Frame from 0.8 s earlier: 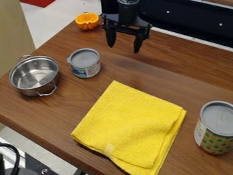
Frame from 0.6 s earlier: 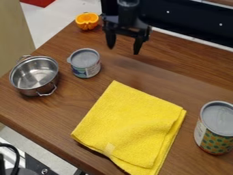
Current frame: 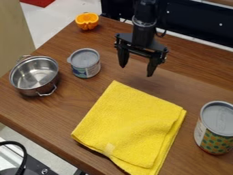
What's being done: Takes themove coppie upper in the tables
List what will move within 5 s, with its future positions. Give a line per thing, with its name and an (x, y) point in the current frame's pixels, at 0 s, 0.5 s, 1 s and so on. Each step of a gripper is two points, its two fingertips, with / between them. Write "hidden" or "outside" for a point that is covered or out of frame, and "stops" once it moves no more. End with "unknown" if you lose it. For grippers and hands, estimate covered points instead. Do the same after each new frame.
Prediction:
green and orange dotted can: (217, 128) (217, 128) (217, 128) (217, 128) (217, 128) (216, 121) (216, 114) (202, 99) (189, 84) (175, 72) (163, 60)
black robot gripper: (123, 68)/(149, 77) (122, 74)/(154, 82) (142, 105)/(179, 115) (166, 129)/(206, 145) (197, 145)/(232, 161) (203, 141)/(232, 149) (209, 136)/(232, 137) (197, 121)/(223, 118) (186, 106)/(213, 100) (172, 93)/(199, 88) (158, 79)/(184, 76)

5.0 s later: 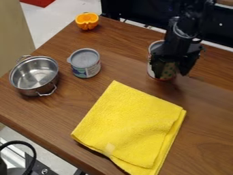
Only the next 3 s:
green and orange dotted can: (163, 60) (152, 52) (142, 42) (134, 36) stops
black robot gripper: (158, 79)/(184, 76) (145, 69)/(171, 65) (135, 59)/(160, 55) (127, 52)/(151, 49) (131, 53)/(156, 50) (144, 57)/(173, 58) (155, 72)/(185, 84)

